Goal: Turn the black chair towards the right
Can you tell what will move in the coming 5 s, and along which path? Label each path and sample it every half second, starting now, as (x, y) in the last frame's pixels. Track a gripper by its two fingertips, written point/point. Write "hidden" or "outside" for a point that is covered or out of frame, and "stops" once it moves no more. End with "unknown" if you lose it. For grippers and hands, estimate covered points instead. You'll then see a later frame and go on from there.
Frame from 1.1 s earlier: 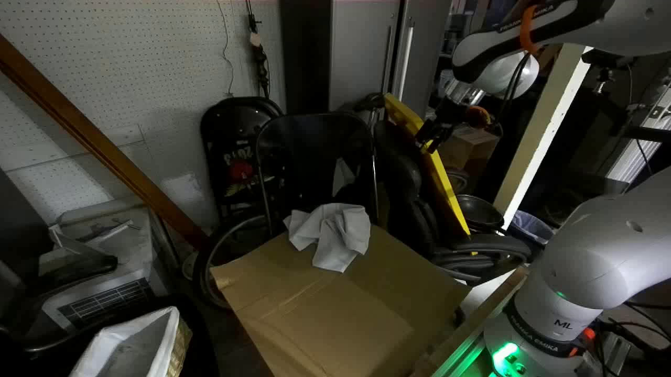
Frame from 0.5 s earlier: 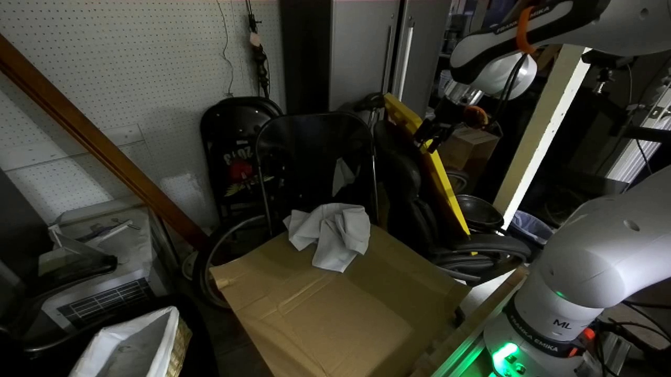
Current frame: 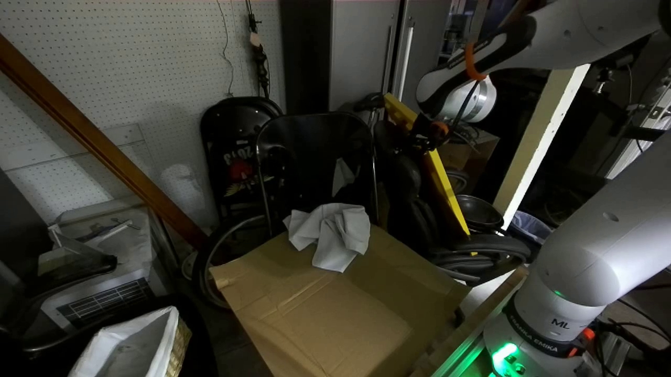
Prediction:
round black pan: (476, 213) (476, 213) (478, 214) (480, 216) (481, 219) (483, 222) (485, 225) stops
gripper: (418, 158)/(396, 158) (414, 170)/(401, 169) (408, 169)/(403, 169) (402, 165)/(398, 165) (398, 161)/(394, 161) (394, 156)/(390, 156) (395, 153)/(385, 151) (407, 153)/(387, 150) (404, 153)/(384, 153) (398, 158)/(388, 158) (389, 159)/(389, 159)

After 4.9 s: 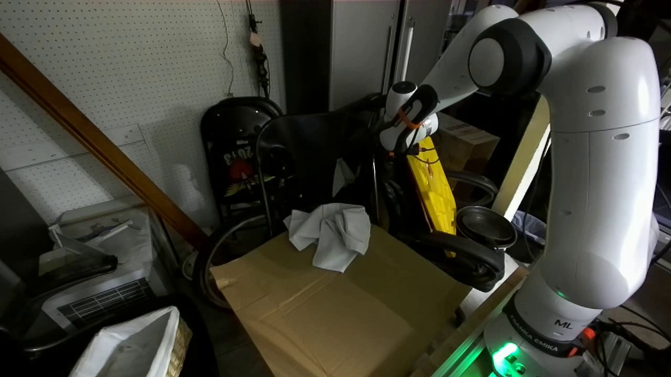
gripper: (390, 159)/(389, 159) (388, 159)/(388, 159) (385, 158)/(384, 158) (384, 157)/(384, 157) (385, 156)/(384, 156) (384, 156)/(384, 156) (383, 157)/(383, 156) (388, 165)/(388, 165) (398, 176)/(398, 176) (407, 171)/(406, 171) (412, 167)/(411, 168)

